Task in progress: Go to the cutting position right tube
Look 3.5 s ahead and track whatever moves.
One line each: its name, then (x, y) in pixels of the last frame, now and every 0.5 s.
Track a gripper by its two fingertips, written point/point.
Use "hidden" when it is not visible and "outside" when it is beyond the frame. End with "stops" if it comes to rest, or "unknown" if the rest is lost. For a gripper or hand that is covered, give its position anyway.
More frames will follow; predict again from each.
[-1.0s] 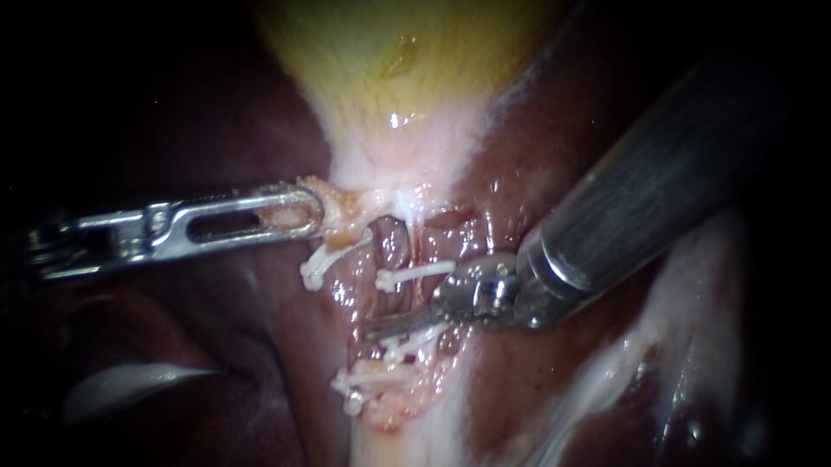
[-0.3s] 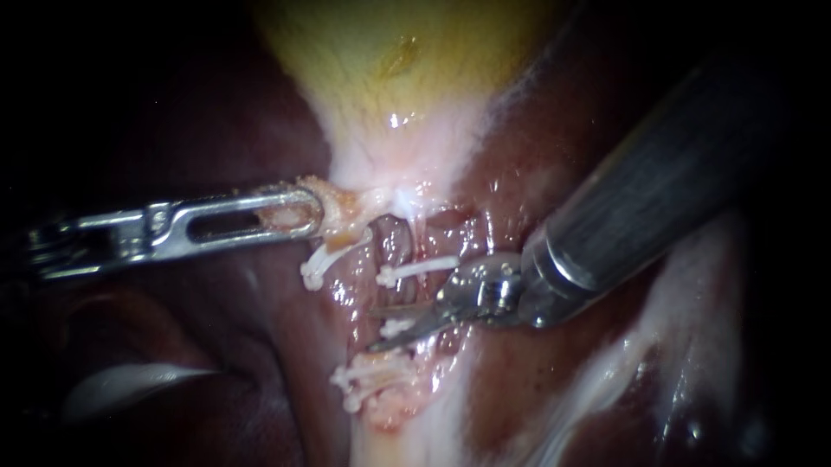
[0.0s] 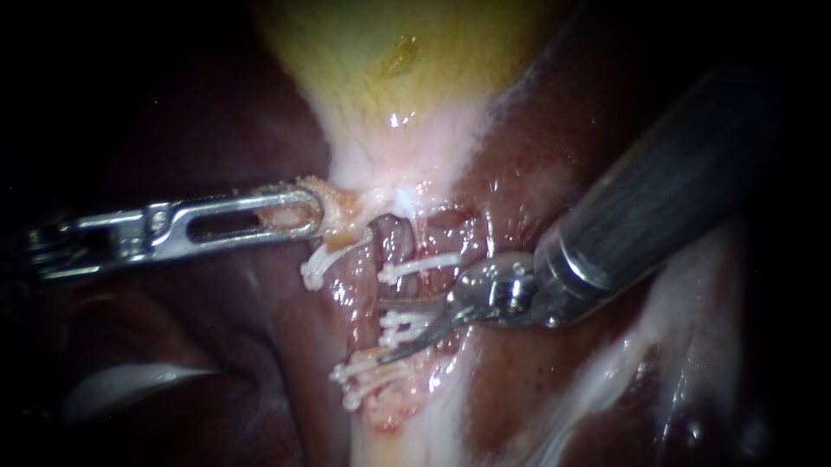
thin reddish tube with white clips: (423, 278) (419, 275) (418, 275) (417, 275) (415, 275) (406, 277) stops
left gripper: (321, 211)/(317, 200) (321, 211)/(317, 200) (314, 205)/(310, 193) stops
right gripper: (377, 302)/(378, 363) (405, 292)/(403, 354) (426, 278)/(425, 336) (423, 272)/(407, 324) (415, 268)/(388, 314) (388, 272)/(370, 312) (367, 276)/(355, 319) (356, 280)/(351, 327)

